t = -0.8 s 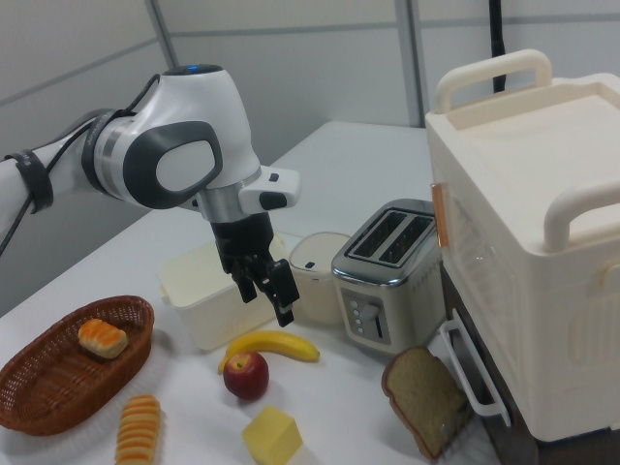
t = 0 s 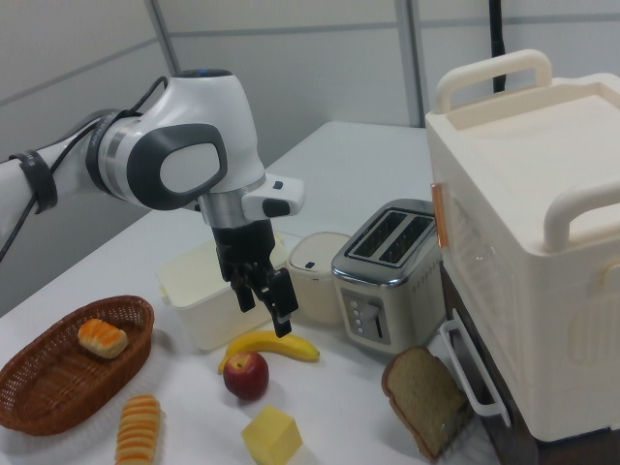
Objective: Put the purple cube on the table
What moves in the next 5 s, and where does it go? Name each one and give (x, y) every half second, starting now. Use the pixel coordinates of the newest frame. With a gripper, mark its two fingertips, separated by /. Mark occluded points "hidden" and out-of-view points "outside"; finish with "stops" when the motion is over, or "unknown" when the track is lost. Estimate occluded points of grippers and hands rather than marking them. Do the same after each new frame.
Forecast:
purple cube: hidden hidden hidden hidden hidden hidden (304, 441) (288, 436) (267, 430) (246, 424) (242, 422)
gripper: (284, 333)/(251, 311) (325, 368)/(289, 339) outside/(343, 455) outside outside outside (348, 452)/(311, 444) (272, 396)/(245, 388) (237, 391)/(212, 384) (246, 388)/(205, 375) (235, 314)/(200, 295)

